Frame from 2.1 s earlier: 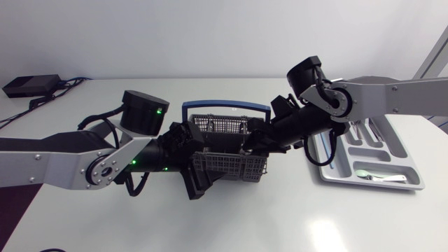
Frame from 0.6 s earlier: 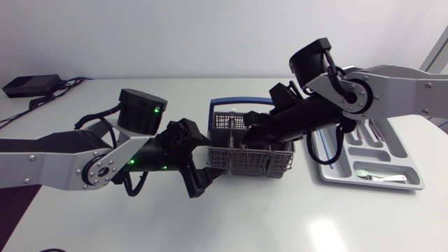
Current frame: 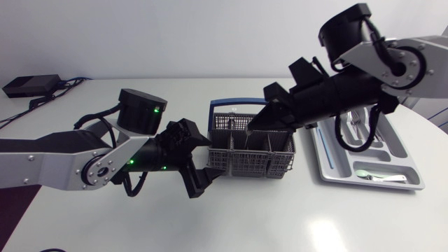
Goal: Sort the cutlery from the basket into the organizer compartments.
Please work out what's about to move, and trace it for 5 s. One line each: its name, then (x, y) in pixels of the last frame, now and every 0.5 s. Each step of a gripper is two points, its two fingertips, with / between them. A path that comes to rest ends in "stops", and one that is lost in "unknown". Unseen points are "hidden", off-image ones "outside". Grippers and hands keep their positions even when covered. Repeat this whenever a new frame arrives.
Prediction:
gray cutlery basket with blue handle: (252, 141) (252, 141) (252, 141) (252, 141) (252, 141) (252, 141) (252, 141) (252, 141) (240, 141) (225, 139) (221, 139)
small metal spoon: (246, 141) (284, 121) (351, 130) (388, 161) (386, 178) stops
robot's left gripper: (211, 148)/(224, 179) (209, 147)/(223, 178) (208, 146)/(222, 178) (207, 148)/(221, 180) (206, 148)/(220, 179) (203, 145)/(217, 177) (181, 134)/(198, 159) (192, 134)/(204, 147) (202, 156)/(203, 158) (182, 154)/(183, 155) (181, 157)/(182, 158)
robot's right gripper: (249, 128)/(249, 128) (290, 105)/(290, 105) (361, 116)/(361, 116) (388, 157)/(388, 157) (387, 167)/(387, 167) (366, 173)/(377, 174) (338, 145)/(352, 146) (298, 146)/(298, 146) (281, 144)/(281, 144) (261, 142)/(261, 142) (259, 139)/(259, 139)

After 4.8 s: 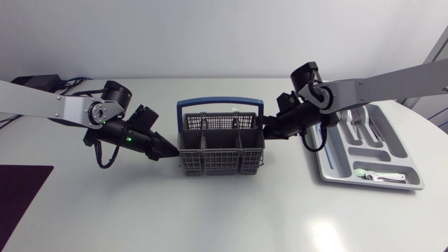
robot's left gripper: (181, 157)/(182, 158) (181, 156)/(182, 158) (181, 154)/(182, 156) (181, 151)/(182, 152) (181, 150)/(182, 151) (171, 145)/(172, 147) (136, 119)/(148, 129) (98, 106)/(121, 119) (57, 106)/(87, 119) (56, 136)/(87, 143) (60, 158)/(98, 160)
robot's right gripper: (259, 139)/(259, 139) (260, 142)/(260, 142) (260, 144)/(260, 144) (260, 147)/(260, 147) (260, 149)/(260, 149) (279, 144)/(279, 144) (303, 126)/(307, 125) (323, 124)/(351, 119) (357, 126)/(400, 120) (366, 140)/(412, 135) (356, 152)/(398, 151)

